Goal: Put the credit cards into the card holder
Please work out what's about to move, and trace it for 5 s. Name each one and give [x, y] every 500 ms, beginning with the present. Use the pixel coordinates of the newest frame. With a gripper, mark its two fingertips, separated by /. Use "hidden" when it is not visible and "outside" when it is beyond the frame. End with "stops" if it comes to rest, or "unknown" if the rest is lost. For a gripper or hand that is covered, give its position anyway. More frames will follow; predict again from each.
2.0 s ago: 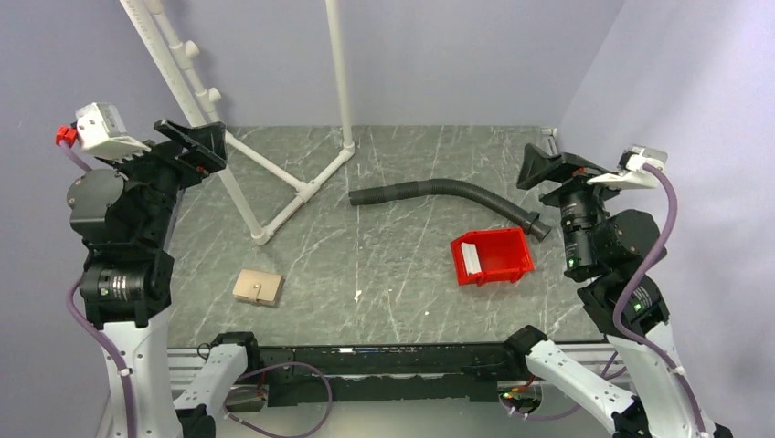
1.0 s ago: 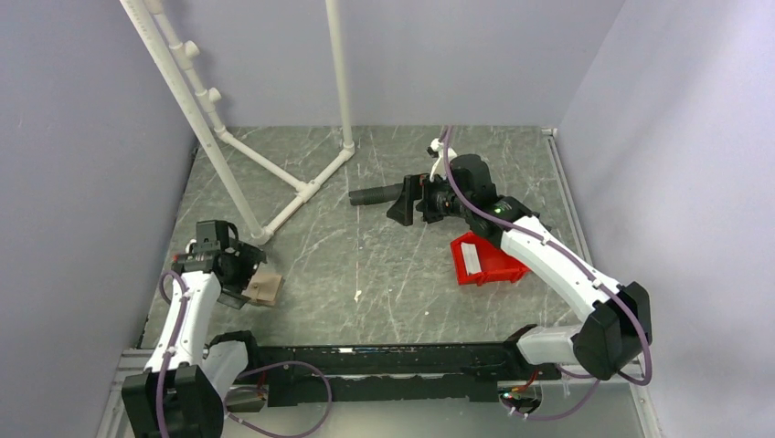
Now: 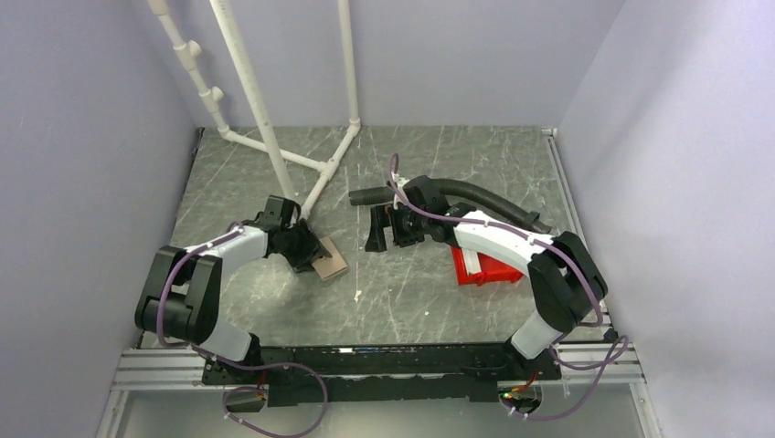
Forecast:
tan card holder: [326, 259] [327, 259] [327, 259] [329, 260] [333, 264] [338, 263] [343, 263] [350, 260] stops
robot's left gripper: [317, 266]/[329, 255] [303, 265]/[317, 257] [311, 274]/[316, 271] [318, 271]/[323, 267] [319, 262]/[331, 255] [321, 270]/[332, 264] [326, 269]/[326, 269] [338, 256]/[338, 256] [341, 255]/[341, 255] [320, 277]/[320, 277] [328, 271]/[328, 271]
robot's right gripper: [367, 247]/[393, 242] [345, 257]/[367, 254] [328, 256]/[343, 256] [337, 252]/[338, 252] [338, 263]/[339, 263] [340, 263]/[341, 263] [350, 262]/[351, 262] [356, 261]/[379, 251] [354, 261]/[371, 250] [372, 254]/[372, 254] [380, 254]/[391, 252]

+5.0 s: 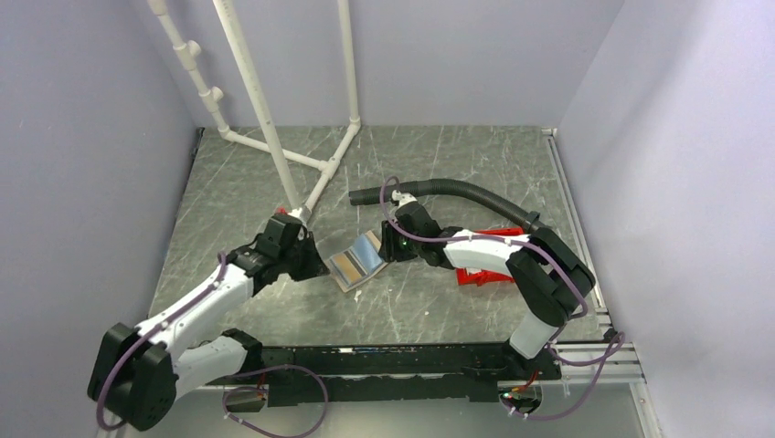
tan card holder: [356, 260] [360, 259] [348, 264] [345, 265] [345, 265] [342, 264] [337, 263] stops
robot's left gripper: [328, 270]/[328, 270] [345, 251]/[345, 251] [312, 288]/[312, 288] [313, 287]/[313, 287] [303, 285]/[314, 281] [337, 263]/[341, 261] [325, 287]/[325, 287] [315, 289]/[317, 288] [321, 264]/[323, 263] [318, 282]/[318, 282] [318, 282]/[318, 282]
robot's right gripper: [380, 254]/[391, 252] [372, 252]/[392, 245] [355, 260]/[368, 257] [325, 279]/[333, 274] [353, 255]/[367, 252] [355, 257]/[368, 254] [345, 265]/[356, 261] [324, 269]/[334, 265] [339, 247]/[354, 243] [344, 251]/[360, 247] [346, 255]/[358, 251]

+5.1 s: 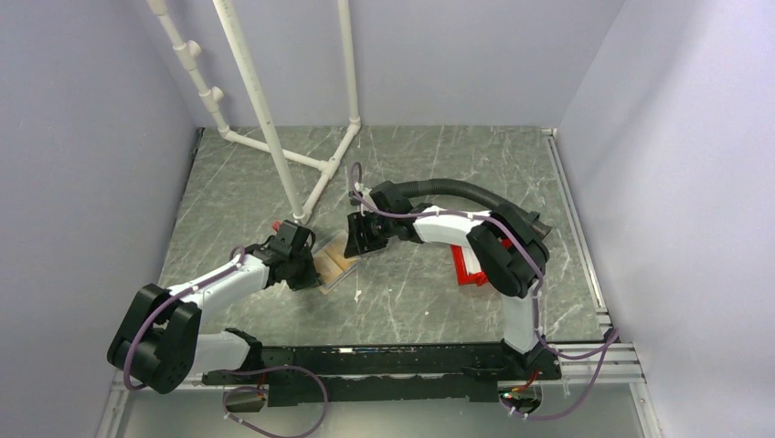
robot's left gripper: [318, 282]/[318, 282] [316, 283]/[317, 282] [300, 277]/[312, 271] [297, 268]/[310, 260] [310, 263]/[321, 257] [324, 262]/[325, 261] [301, 267]/[318, 257] [298, 269]/[315, 257] [320, 264]/[324, 261] [326, 267]/[326, 267] [326, 266]/[326, 266]
robot's right gripper: [345, 256]/[356, 253] [326, 264]/[336, 262] [326, 268]/[340, 263] [328, 273]/[345, 258] [341, 259]/[344, 257] [345, 258]/[347, 258] [328, 267]/[343, 255] [330, 263]/[339, 256] [341, 257]/[341, 257] [354, 251]/[361, 249] [340, 256]/[360, 242]

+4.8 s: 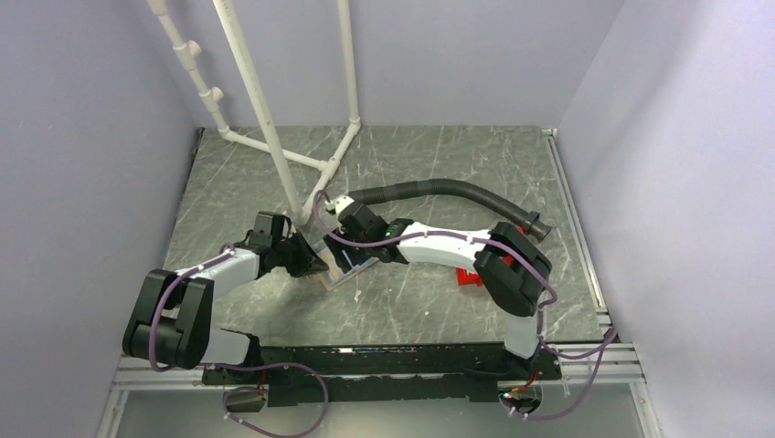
robot's left gripper: [326, 267]/[326, 266] [323, 269]/[323, 269] [322, 269]/[323, 269] [330, 257]/[331, 256] [333, 263]/[333, 263] [330, 263]/[331, 263] [345, 246]/[357, 242] [355, 253]/[367, 250] stops
robot's right gripper: [340, 262]/[359, 248] [351, 269]/[375, 251] [328, 268]/[347, 252] [350, 255]/[351, 255] [355, 244]/[371, 239] [356, 244]/[374, 235] [442, 214]/[476, 216] [453, 251]/[481, 261] [456, 250]/[476, 257] stops

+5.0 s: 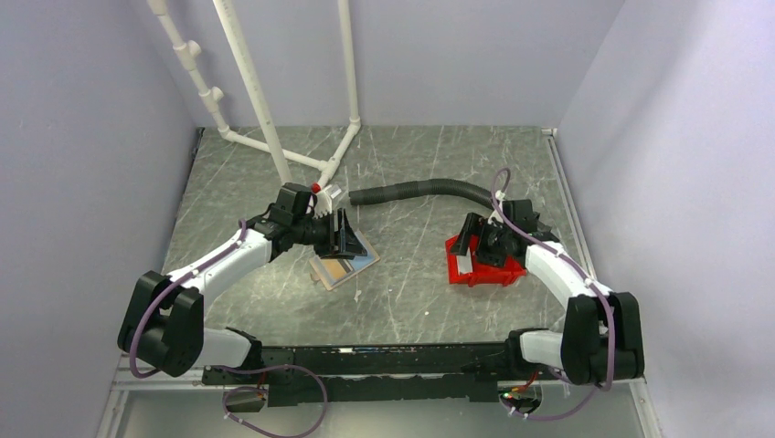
red plastic bin: [487, 258] [484, 258] [484, 258] [483, 258] [477, 258] [468, 256] stops
orange credit card: hidden hidden hidden hidden hidden [470, 241] [407, 229] [372, 222] [360, 229] [351, 243] [342, 257]
white-edged stack of cards: [464, 258] [461, 258] [461, 258] [460, 258] [454, 258] [446, 257] stops
robot's left gripper: [355, 256]/[366, 253] [355, 256]/[366, 253] [355, 256]/[367, 253] [355, 257]/[367, 253] [354, 257]/[366, 254] [355, 254]/[367, 250] [375, 238]/[383, 232] [366, 234]/[368, 231] [343, 227]/[343, 227] [332, 259]/[332, 259] [336, 265]/[336, 265]
robot's right gripper: [451, 251]/[475, 260] [455, 249]/[469, 254] [460, 251]/[465, 252] [451, 249]/[476, 259] [455, 251]/[462, 254] [466, 250]/[466, 250] [407, 224]/[407, 224] [370, 222]/[370, 222] [359, 210]/[368, 209] [361, 247]/[361, 247] [362, 247]/[362, 247]

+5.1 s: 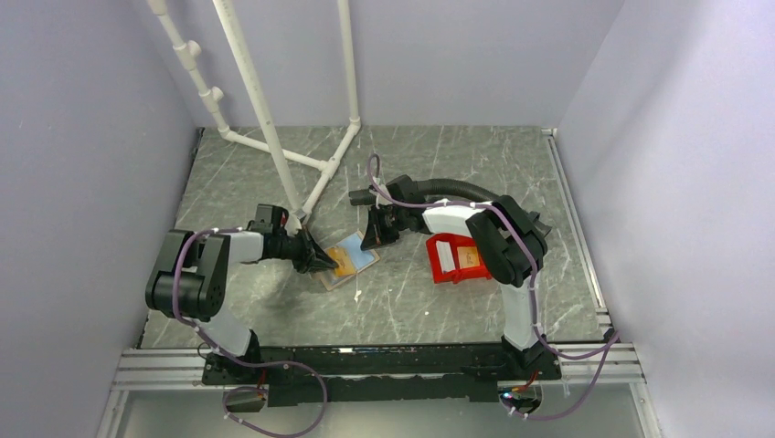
orange credit card: [339, 261] [340, 260] [343, 257] [347, 254] stops
robot's left gripper: [337, 265]/[337, 265] [338, 262]/[338, 262] [342, 259]/[342, 259] [347, 258]/[347, 258] [351, 256]/[351, 256] [347, 259]/[354, 251] [343, 252]/[343, 252] [346, 259]/[346, 259] stops

